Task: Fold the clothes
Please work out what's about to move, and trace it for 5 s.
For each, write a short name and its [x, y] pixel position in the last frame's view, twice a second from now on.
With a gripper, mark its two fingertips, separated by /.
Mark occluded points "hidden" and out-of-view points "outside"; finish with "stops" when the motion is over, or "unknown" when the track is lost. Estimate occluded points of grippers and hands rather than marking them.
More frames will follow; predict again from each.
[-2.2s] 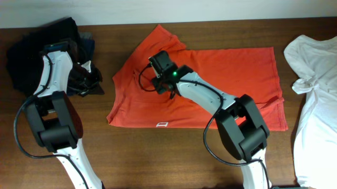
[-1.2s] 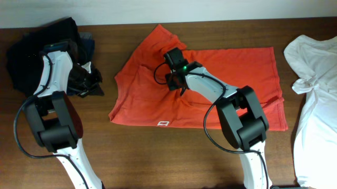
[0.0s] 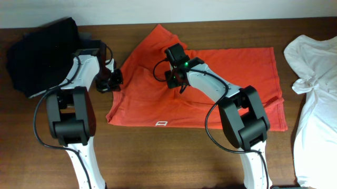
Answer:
robot's left gripper: [120, 91]/[120, 91] [113, 56]/[113, 56] [140, 77]/[140, 77] [140, 79]/[140, 79] [142, 86]/[142, 86] [136, 95]/[136, 95] [128, 112]/[128, 112] [113, 127]/[113, 127] [98, 83]/[99, 83] [90, 92]/[115, 80] [90, 92]/[115, 80]
robot's right gripper: [175, 80]/[175, 80] [164, 74]/[185, 67] [181, 111]/[181, 111] [194, 106]/[194, 106] [200, 109]/[200, 109] [252, 129]/[252, 129] [267, 133]/[267, 133] [276, 134]/[276, 134] [255, 83]/[255, 83] [188, 117]/[189, 117] [202, 103]/[202, 103]

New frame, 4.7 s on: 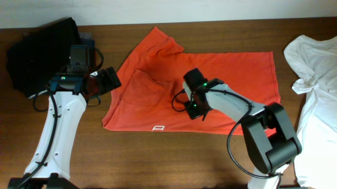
red T-shirt: [192, 91] [192, 90] [192, 90] [192, 90] [194, 91] [196, 92] [197, 92] [197, 92] [197, 92] [197, 95] [196, 102]
robot's left gripper: [90, 92]/[115, 80] [90, 92]/[115, 80] [90, 92]/[115, 80] [90, 92]/[115, 80] [90, 92]/[115, 80] [103, 72]/[117, 67] [153, 28]/[168, 31] [145, 35]/[147, 35] [131, 74]/[131, 74] [130, 109]/[130, 109] [115, 148]/[115, 148]
robot's right gripper: [195, 113]/[195, 113] [204, 98]/[206, 97] [217, 103]/[220, 103] [242, 116]/[243, 116] [277, 127]/[277, 127] [243, 83]/[260, 92] [260, 52]/[281, 59] [265, 64]/[265, 64] [257, 89]/[258, 90] [272, 122]/[272, 122] [269, 143]/[269, 143]

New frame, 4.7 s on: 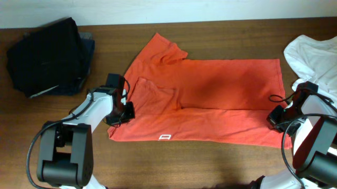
red T-shirt: [197, 99] [195, 105] [193, 112] [193, 113] [193, 113] [193, 113] [193, 113] [193, 113] [194, 118] [195, 124] [195, 132]
robot's left gripper: [128, 122]/[128, 122] [109, 94]/[113, 93] [130, 63]/[142, 63] [133, 48]/[145, 49] [138, 52]/[148, 54] [135, 50]/[144, 51] [138, 51]/[140, 51] [139, 52]/[139, 52] [135, 58]/[135, 58] [128, 97]/[128, 97] [115, 120]/[115, 120]
robot's right gripper: [270, 128]/[271, 129] [270, 115]/[272, 117] [268, 68]/[281, 74] [269, 75]/[274, 78] [270, 76]/[275, 78] [269, 75]/[277, 79] [273, 76]/[277, 78] [271, 74]/[272, 74] [266, 80]/[266, 80] [276, 101]/[276, 101] [287, 117]/[287, 117]

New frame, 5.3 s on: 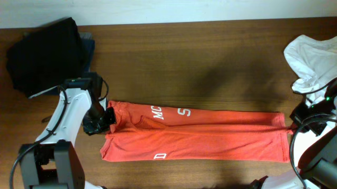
red T-shirt: [195, 134] [195, 135] [195, 135] [194, 125] [192, 109] [192, 108] [191, 108] stops
robot's left gripper: [109, 133]/[109, 133] [115, 148]/[115, 148] [120, 120]/[120, 120] [125, 138]/[125, 138] [124, 108]/[124, 108] [88, 78]/[97, 74] [74, 86]/[100, 73] stops
robot's right gripper: [289, 128]/[290, 128] [292, 141]/[292, 141] [271, 110]/[271, 110] [236, 134]/[236, 134] [227, 105]/[232, 107] [199, 102]/[206, 99] [174, 109]/[174, 109] [151, 100]/[151, 100] [187, 92]/[187, 92] [189, 96]/[190, 96] [199, 69]/[202, 69]

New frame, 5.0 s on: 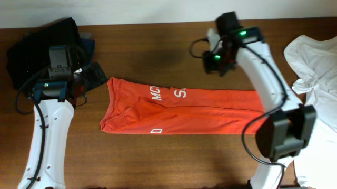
robot's right gripper: [206, 71]/[208, 71] [217, 110]/[217, 110] [176, 104]/[182, 97] [163, 109]/[167, 101] [160, 113]/[163, 107] [159, 114]/[163, 106] [159, 114]/[162, 109] [153, 124]/[154, 122] [162, 112]/[167, 107] [187, 117]/[194, 107] [192, 122]/[192, 122]

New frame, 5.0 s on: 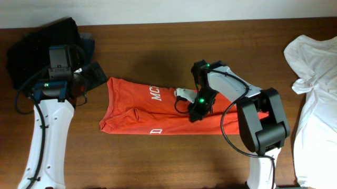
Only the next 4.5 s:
robot's right gripper: [192, 122]/[192, 122] [173, 120]/[180, 111] [174, 100]/[182, 94] [228, 106]/[229, 106] [242, 101]/[247, 102] [242, 105]/[243, 105] [247, 121]/[247, 121] [239, 98]/[254, 109] [240, 111]/[245, 118] [241, 113]/[244, 117]

